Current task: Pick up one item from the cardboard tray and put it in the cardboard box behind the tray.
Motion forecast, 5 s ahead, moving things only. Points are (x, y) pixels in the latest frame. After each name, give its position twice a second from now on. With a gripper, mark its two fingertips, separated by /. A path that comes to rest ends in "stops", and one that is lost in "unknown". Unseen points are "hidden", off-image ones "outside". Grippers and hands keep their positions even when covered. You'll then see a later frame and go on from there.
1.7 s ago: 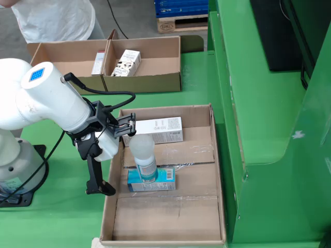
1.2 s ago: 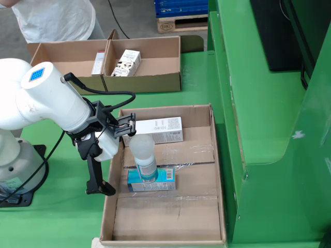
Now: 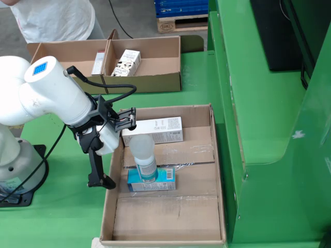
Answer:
robot's right gripper: (119, 137)/(115, 182) (119, 134)/(116, 179) (119, 132)/(117, 176) (122, 130)/(121, 173) (125, 128)/(124, 171) (126, 127)/(126, 170) (126, 125)/(127, 169) (128, 124)/(129, 167) (131, 125)/(133, 169) (134, 124)/(135, 168) (134, 123)/(136, 167)

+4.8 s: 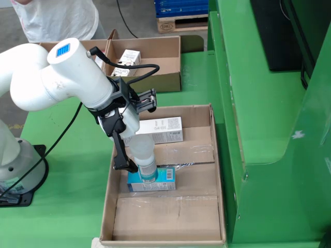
robot's right gripper: (134, 124)/(136, 167) (136, 123)/(138, 167) (138, 123)/(141, 166) (138, 123)/(142, 165) (138, 125)/(142, 168) (138, 128)/(141, 170) (137, 125)/(141, 167) (138, 122)/(143, 163) stops

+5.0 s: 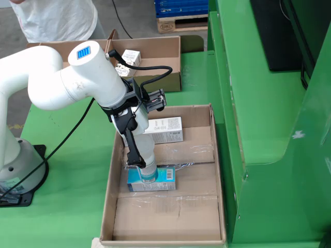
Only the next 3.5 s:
white bottle with teal label: (145, 158) (145, 158) (145, 156) (145, 154) (145, 152) stops
robot's right gripper: (139, 121)/(144, 162) (139, 123)/(144, 162) (143, 132)/(146, 159) (144, 138)/(146, 154) (144, 138)/(146, 155) (144, 138)/(146, 155) (144, 138)/(146, 155) (144, 131)/(146, 147)

